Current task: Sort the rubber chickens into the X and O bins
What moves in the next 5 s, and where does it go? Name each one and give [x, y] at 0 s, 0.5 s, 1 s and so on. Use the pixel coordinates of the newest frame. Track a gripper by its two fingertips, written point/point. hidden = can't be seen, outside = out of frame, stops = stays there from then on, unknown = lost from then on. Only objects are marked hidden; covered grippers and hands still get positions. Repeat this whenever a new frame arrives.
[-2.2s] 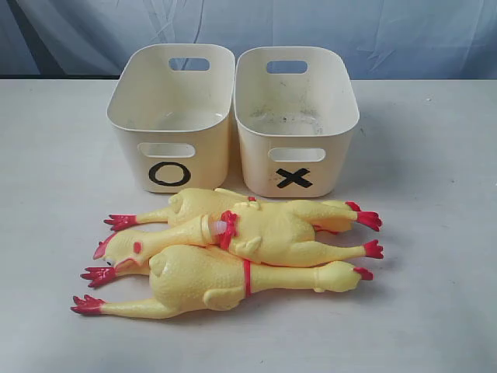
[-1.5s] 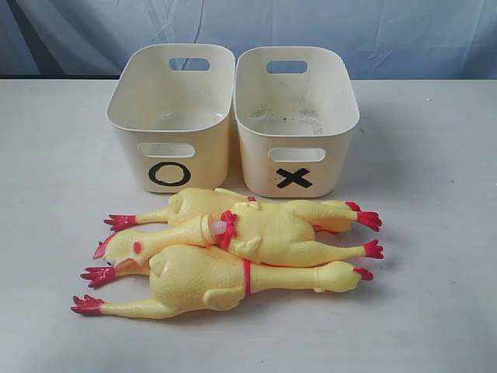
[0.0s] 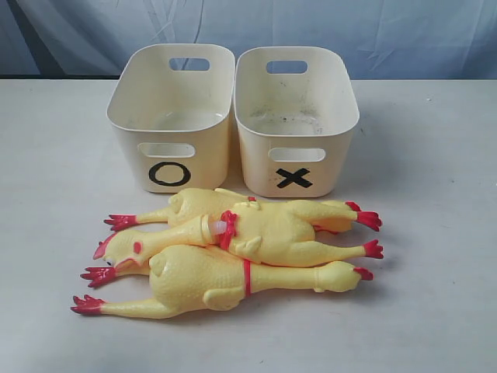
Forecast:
headless rubber chicken body: [289, 233] [289, 233] [289, 233] [289, 233] [299, 230] [326, 223] [341, 210] [353, 130] [341, 39] [250, 2] [288, 33]
rubber chicken head with white tube: [165, 241] [165, 241] [165, 241] [165, 241] [167, 241] [174, 241] [179, 237] [182, 240] [185, 246] stops
whole rubber chicken: [227, 216] [227, 216] [227, 216] [227, 216] [228, 214] [229, 210] stops
robot's right gripper: outside outside [311, 16]/[312, 16] [205, 215]/[226, 169] [236, 241]/[239, 197] [292, 240]/[291, 226] [304, 201]/[305, 184] [329, 123]/[331, 105] [312, 21]/outside outside outside

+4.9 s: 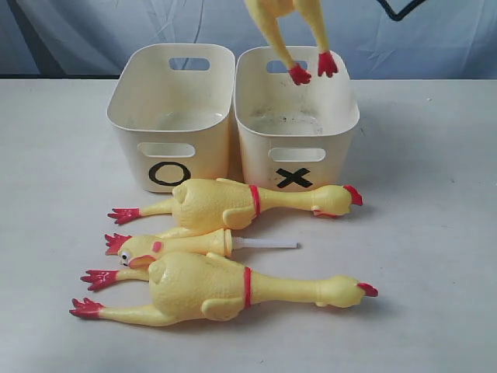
headless rubber chicken body: [289, 12] [286, 118] [278, 124] stops
whole rubber chicken: [218, 290] [218, 290] [218, 290] [218, 290] [214, 295] [209, 275] [204, 248] [124, 89] [103, 16] [123, 15] [140, 34]
robot's right gripper: outside outside [308, 111]/[320, 91] [239, 227]/[254, 203] [209, 342]/[218, 289] [244, 320]/[249, 269] [253, 326]/[260, 283] [139, 143]/[161, 100] outside [133, 9]/outside outside

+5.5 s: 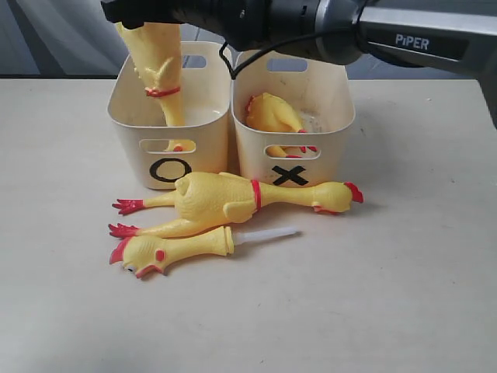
rubber chicken head with white tube: [185, 249] [185, 249] [185, 249] [185, 249] [191, 253] [201, 160] [257, 47] [291, 75] stops
robot's right gripper: outside [138, 37]/outside [191, 198]/[218, 154] [155, 271]/[161, 214] [170, 292]/[170, 259] [164, 211]/[163, 189] [219, 26]/[226, 7] [250, 40]/[280, 10] [256, 143]/[269, 105] [228, 227]/[232, 190] [188, 216]/[191, 176]

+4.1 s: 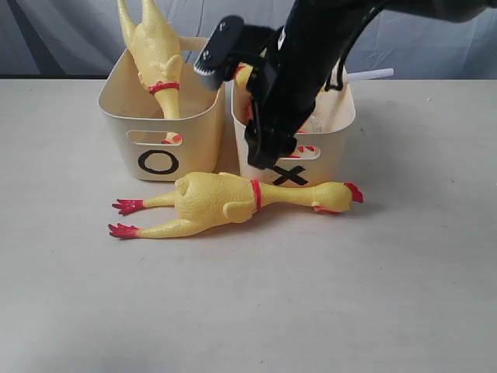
whole rubber chicken: [232, 202] [233, 203] [234, 204] [219, 186] [135, 88] [86, 21] [95, 30] [110, 63] [115, 61] stops
robot's right gripper: [254, 166]/[265, 129] [213, 223]/[215, 184] [189, 221]/[192, 182] [201, 231]/[203, 205] [115, 156]/[116, 120] outside outside outside [157, 177]/[157, 177] [412, 160]/[412, 160] outside

